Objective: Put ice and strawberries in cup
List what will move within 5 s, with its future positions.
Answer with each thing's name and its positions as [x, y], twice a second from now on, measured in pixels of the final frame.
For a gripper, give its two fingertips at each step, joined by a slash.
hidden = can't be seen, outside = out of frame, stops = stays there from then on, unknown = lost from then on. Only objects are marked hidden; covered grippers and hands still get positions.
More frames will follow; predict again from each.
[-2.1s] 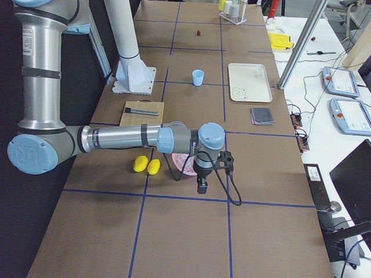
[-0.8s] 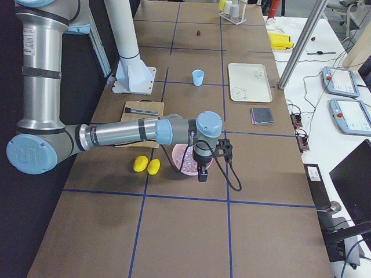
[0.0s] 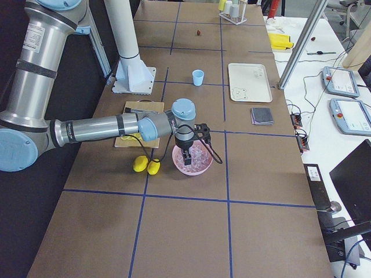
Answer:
clear ice cube: [192, 162] [192, 162] [192, 162] [192, 162] [192, 162] [192, 162] [194, 157] [196, 143] [199, 130] [199, 100] [199, 78]
robot's right gripper: [183, 149]/[187, 163] [185, 150]/[189, 164] [186, 152]/[190, 164] [188, 153]/[192, 165] [187, 155]/[192, 166] [186, 157]/[190, 167] [187, 160]/[189, 164] [189, 154]/[191, 157] [197, 128]/[198, 132] [201, 89]/[201, 92] [199, 73]/[198, 76]

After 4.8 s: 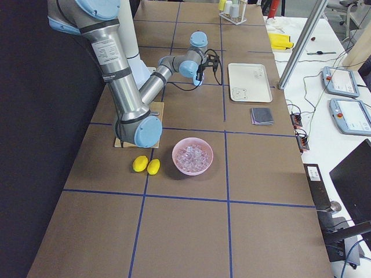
robot's right gripper: [200, 77]/[200, 80] [198, 72]/[198, 75] [198, 70]/[197, 74] [199, 67]/[197, 75] [205, 76]/[202, 84] [202, 108]/[201, 118] [194, 130]/[196, 141] [193, 139]/[194, 150] [191, 140]/[192, 152] [189, 141]/[190, 153] [189, 144]/[189, 154]

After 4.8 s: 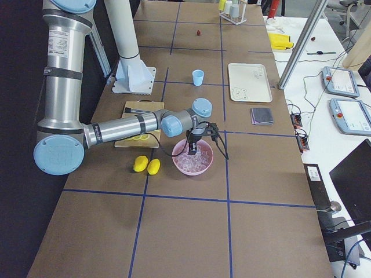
clear ice cube: [192, 153] [193, 150] [193, 147] [195, 132] [197, 105] [200, 78] [200, 64] [199, 71] hidden hidden hidden
robot's right gripper: [189, 143]/[190, 154] [189, 145]/[189, 154] [188, 147]/[189, 151] [194, 129]/[195, 133] [203, 82]/[203, 85] [202, 59]/[201, 62] [203, 62]/[203, 65] [201, 68]/[200, 70] [201, 67]/[198, 74] [203, 66]/[200, 75] [207, 97]/[206, 108]

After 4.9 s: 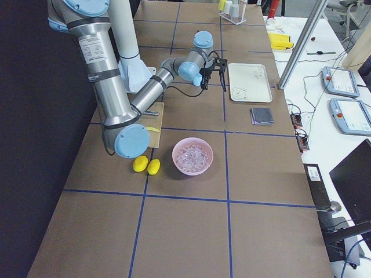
clear ice cube: [201, 154] [201, 154] [201, 154] [201, 154] [201, 154] [201, 154] [201, 154] [202, 142] [204, 120] [206, 98] [203, 86]
robot's right gripper: [208, 88]/[206, 98] [201, 126]/[203, 137] [200, 140]/[205, 150] [197, 143]/[203, 153] [195, 146]/[201, 156] [195, 148]/[200, 157] [195, 151]/[198, 157] [196, 151]/[198, 154] [199, 134]/[201, 137] [207, 100]/[207, 103] [203, 75]/[202, 78]

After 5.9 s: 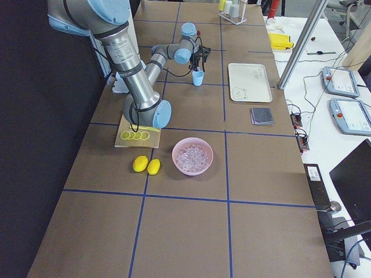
robot's left gripper: outside outside outside outside [204, 9]/[202, 13] [201, 28]/[201, 33] [200, 30]/[199, 36] [198, 30]/[198, 35] [199, 32]/[198, 34] [202, 35]/[203, 36] [197, 55]/[198, 56]
robot's right gripper: [197, 68]/[196, 70] [198, 68]/[197, 71] [199, 66]/[195, 73] [200, 63]/[196, 71] [202, 63]/[196, 75] [201, 76]/[197, 89] [201, 77]/[197, 91] [202, 77]/[197, 91] [202, 77]/[197, 91] [203, 85]/[199, 99] [202, 94]/[199, 108]

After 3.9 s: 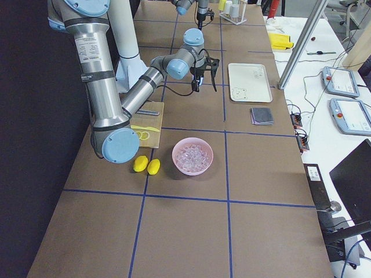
robot's left gripper: [198, 32]/[198, 34] [202, 34]/[202, 35] [199, 51]/[200, 51] [195, 67]/[195, 69] [195, 69]/[196, 70] [198, 69]/[199, 71] [199, 65]/[201, 67] [209, 44]/[210, 46] [214, 18]/[213, 20] outside outside
robot's right gripper: [202, 77]/[197, 91] [203, 83]/[199, 97] [202, 93]/[199, 108] [201, 94]/[198, 109] [201, 94]/[198, 109] [201, 94]/[198, 109] [201, 94]/[199, 109] [207, 106]/[205, 122] [208, 131]/[208, 150] [201, 152]/[205, 171] [199, 159]/[201, 179]

